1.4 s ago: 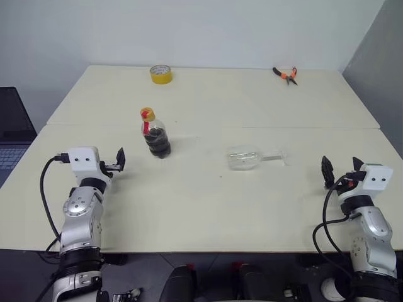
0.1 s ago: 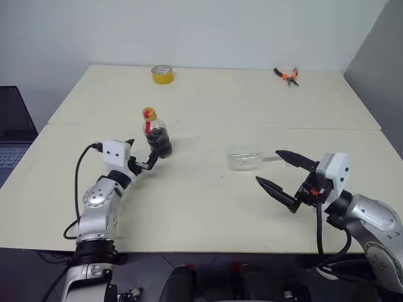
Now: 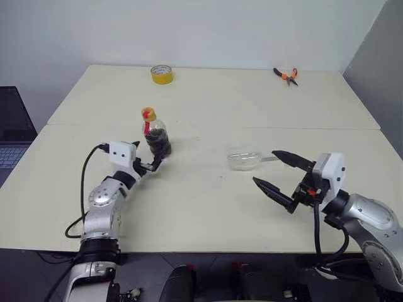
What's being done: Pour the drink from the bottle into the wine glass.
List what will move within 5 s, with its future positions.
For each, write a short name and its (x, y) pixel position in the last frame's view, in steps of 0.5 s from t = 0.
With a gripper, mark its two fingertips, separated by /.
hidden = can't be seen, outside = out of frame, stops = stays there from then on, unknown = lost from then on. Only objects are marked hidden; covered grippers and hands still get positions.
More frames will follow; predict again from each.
plastic bottle of dark drink: (156, 134) (157, 134) (159, 134) (162, 135) (192, 152) (213, 169) (221, 176) (224, 179) (227, 181) (227, 182) (228, 177)
yellow bottle cap: (148, 114) (149, 114) (151, 114) (154, 115) (190, 133) (214, 149) (224, 155) (228, 159) (232, 163) (232, 165) (234, 161)
left gripper: (140, 141)/(164, 150) (145, 138)/(169, 145) (150, 135)/(173, 140) (156, 133)/(178, 137) (187, 150)/(207, 157) (218, 168)/(229, 180) (228, 174)/(237, 187) (231, 176)/(238, 190) (233, 177)/(239, 191) (233, 177)/(239, 190) (232, 171)/(239, 183)
right gripper: (253, 177)/(271, 152) (248, 177)/(266, 151) (244, 177)/(261, 150) (242, 177)/(258, 150) (236, 162)/(256, 140) (225, 162)/(245, 139) (221, 165)/(236, 144) (218, 161)/(227, 148) (222, 166)/(226, 153) (230, 174)/(235, 149) (222, 159)/(243, 139)

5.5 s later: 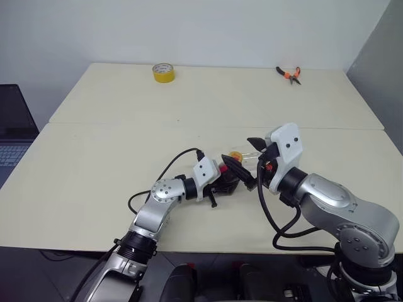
right gripper: (221, 155)/(247, 138) (223, 155)/(233, 148) (225, 160)/(232, 148) (223, 158)/(235, 143) (220, 157)/(238, 137) (221, 155)/(241, 133) (223, 156)/(243, 134) (224, 158)/(245, 136) (238, 171)/(256, 147) (230, 169)/(249, 148) (224, 164)/(243, 143)

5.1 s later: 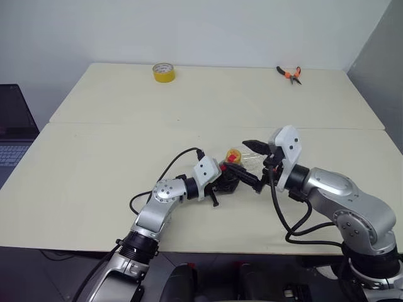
plastic bottle of dark drink: (229, 174) (228, 172) (229, 173) (224, 171) (224, 170) (221, 167) (181, 143) (166, 134) (162, 131) stops
yellow bottle cap: (234, 157) (232, 154) (238, 139) (298, 177) (295, 192) (295, 193) hidden hidden hidden hidden (295, 193)
left gripper: (232, 168)/(239, 179) (232, 167)/(239, 178) (232, 167)/(239, 179) (225, 162)/(236, 173) (225, 161)/(236, 171) (221, 159)/(233, 169) (173, 137)/(190, 141) (156, 131)/(177, 134) (151, 132)/(178, 134) (151, 149)/(177, 154) (177, 160)/(198, 175)
right gripper: (223, 163)/(242, 142) (224, 157)/(234, 147) (229, 142)/(240, 133) (290, 177)/(301, 173) (288, 191)/(303, 186) (287, 200)/(310, 191) (236, 179)/(254, 154) (213, 174)/(230, 147) (209, 173)/(225, 146) (223, 173)/(241, 148) (262, 167)/(280, 142)

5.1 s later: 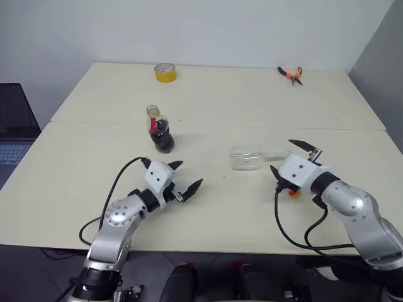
clear wine glass: (257, 158) (257, 158) (257, 147) (252, 132) (226, 132) (216, 144) (217, 145) (220, 145) stops
left gripper: (183, 161)/(203, 179) (201, 154)/(213, 179) (197, 152)/(210, 175) (186, 154)/(201, 176) (171, 157)/(184, 180) (170, 147)/(183, 172) (175, 145)/(188, 171) (170, 149)/(186, 170) (152, 150)/(175, 161) (139, 135)/(168, 131) (147, 130)/(171, 129)
right gripper: (270, 165)/(288, 140) (271, 167)/(278, 143) (272, 151)/(277, 136) (264, 139)/(268, 134) (218, 147)/(226, 145) (209, 158)/(218, 155) (207, 168)/(223, 156) (221, 182)/(238, 162) (243, 191)/(260, 167) (241, 189)/(257, 162) (240, 182)/(258, 155)

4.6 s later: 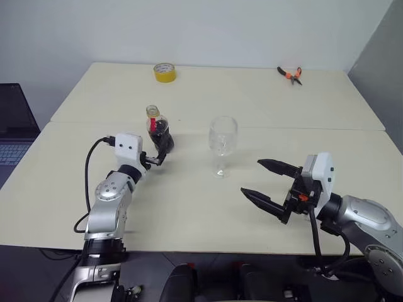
plastic bottle of dark drink: (160, 130) (162, 128) (168, 124) (184, 110) (194, 103) (199, 103) (199, 101) (200, 98) (199, 96) stops
left gripper: (140, 135)/(169, 131) (149, 128)/(172, 128) (159, 120)/(177, 123) (176, 104)/(194, 110) (190, 95)/(205, 105) (195, 95)/(208, 106) (200, 91)/(206, 104) (205, 88)/(205, 102) (207, 86)/(206, 101) (208, 84)/(206, 99) (208, 83)/(206, 98)
right gripper: (241, 188)/(257, 161) (240, 180)/(259, 153) (240, 172)/(260, 145) (237, 162)/(259, 135) (226, 161)/(249, 135) (216, 148)/(242, 126) (212, 151)/(238, 129) (219, 151)/(244, 129) (223, 156)/(246, 133) (222, 165)/(243, 140) (222, 167)/(244, 142)

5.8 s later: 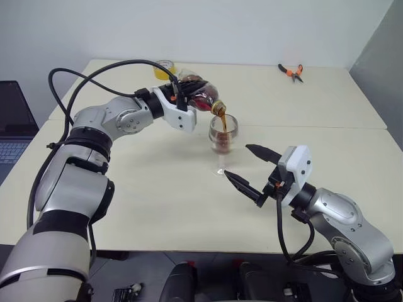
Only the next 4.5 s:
plastic bottle of dark drink: (199, 92) (198, 89) (198, 88) (197, 87) (198, 86) (183, 92) (166, 103) (157, 125) (155, 128) (154, 129)
left gripper: (208, 81)/(206, 96) (207, 80)/(205, 94) (206, 78)/(204, 93) (204, 77)/(203, 92) (204, 76)/(203, 91) (180, 88)/(190, 99) (158, 101)/(175, 105) (146, 123)/(165, 124) (139, 132)/(164, 134) (132, 142)/(162, 144)
right gripper: (224, 171)/(246, 145) (224, 171)/(246, 145) (224, 171)/(246, 145) (227, 159)/(251, 134) (227, 159)/(250, 135) (224, 165)/(246, 139) (222, 168)/(242, 138) (218, 169)/(236, 138) (223, 173)/(242, 143) (231, 175)/(251, 146)

